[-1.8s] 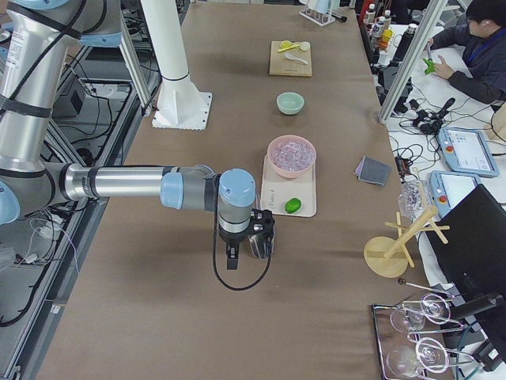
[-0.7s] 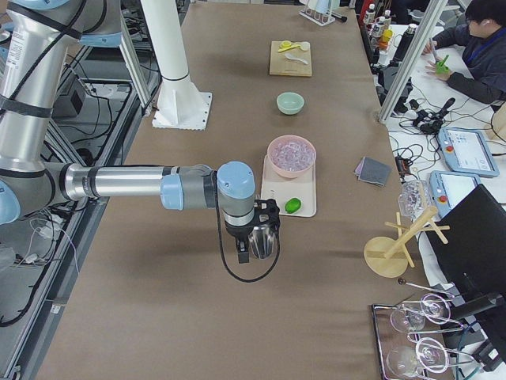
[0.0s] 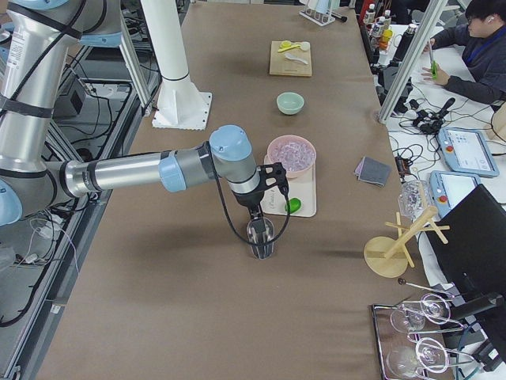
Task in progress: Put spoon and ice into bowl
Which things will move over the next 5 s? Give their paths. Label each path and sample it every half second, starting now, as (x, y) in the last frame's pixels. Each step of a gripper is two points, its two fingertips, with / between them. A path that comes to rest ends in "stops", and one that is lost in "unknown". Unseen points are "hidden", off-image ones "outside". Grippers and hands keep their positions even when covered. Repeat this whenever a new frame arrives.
white spoon: (296, 58) (296, 58) (296, 58) (296, 58) (296, 58) (296, 58) (296, 58) (296, 58) (296, 58) (298, 57) (295, 70)
reacher tool with green handle: (432, 61) (434, 64) (435, 67) (436, 68) (437, 68) (437, 68) (436, 69) (434, 71) stops
robot's left gripper: outside outside (304, 1)/(295, 6) (305, 23)/(297, 27) (304, 41)/(297, 46) (303, 51)/(298, 56) (301, 54)/(296, 58) (300, 55)/(296, 58) stops
robot's right gripper: (257, 205)/(263, 229) (268, 180)/(281, 201) (278, 163)/(292, 181) (280, 155)/(288, 173) (285, 144)/(290, 159) (284, 140)/(289, 155) stops

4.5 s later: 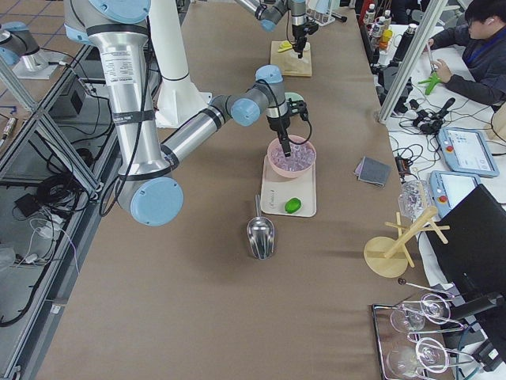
white spoon: (298, 57) (295, 71) (292, 84) (291, 95) (294, 99) (297, 103) stops
robot's left gripper: (299, 56)/(299, 57) (298, 58)/(298, 58) (289, 81)/(289, 81) (290, 93)/(290, 93) (301, 95)/(301, 95) (301, 98)/(301, 99) (301, 89)/(299, 93) (313, 50)/(309, 54) (320, 15)/(313, 20) (319, 8)/(311, 13) (318, 8)/(310, 14)
robot's right gripper: (283, 141)/(288, 156) (283, 141)/(287, 156) (283, 140)/(287, 155) (283, 140)/(288, 154) (283, 139)/(288, 154) (284, 137)/(287, 152) (285, 133)/(287, 148) (291, 133)/(290, 148) (300, 134)/(294, 148) (303, 137)/(297, 150) (301, 141)/(297, 152)

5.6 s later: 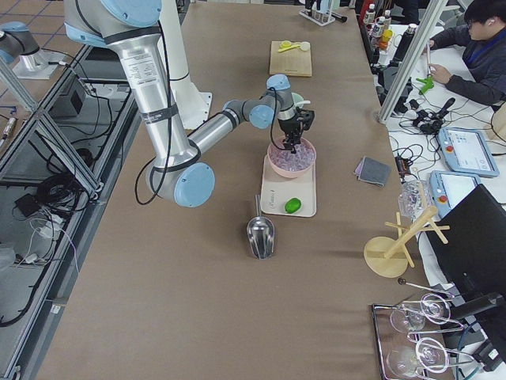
clear ice cube: (293, 152) (294, 150) (294, 146) (298, 132) (299, 118) (292, 108) (289, 105) (287, 105) hidden hidden hidden
robot's left gripper: (318, 9)/(310, 14) (318, 9)/(310, 14) (318, 9)/(310, 14) (318, 9)/(310, 14) (317, 9)/(310, 14) (316, 9)/(308, 14) (315, 9)/(308, 15) (315, 9)/(307, 15) (314, 9)/(307, 15) (311, 2)/(305, 8) (288, 1)/(283, 7)
robot's right gripper: (298, 144)/(294, 153) (297, 145)/(294, 151) (296, 143)/(295, 148) (300, 132)/(298, 136) (298, 114)/(297, 118) (292, 105)/(291, 109) (292, 99)/(291, 103) (292, 96)/(291, 99) (291, 91)/(287, 102) (294, 97)/(290, 110) (300, 102)/(297, 116)

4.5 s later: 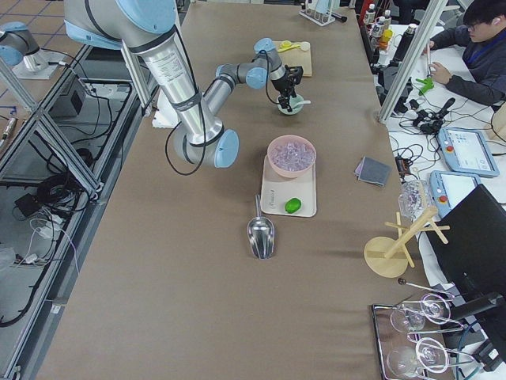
robot's left gripper: (310, 2)/(303, 7) (286, 1)/(282, 7) outside/(275, 3) outside stops
robot's right gripper: (294, 98)/(290, 111) (301, 102)/(298, 116) (305, 111)/(305, 128) (298, 158)/(302, 177) (265, 215)/(269, 239) (229, 247)/(229, 275) (230, 254)/(229, 283) (257, 243)/(257, 271) (262, 231)/(263, 257) (259, 231)/(260, 258) (257, 232)/(258, 258)

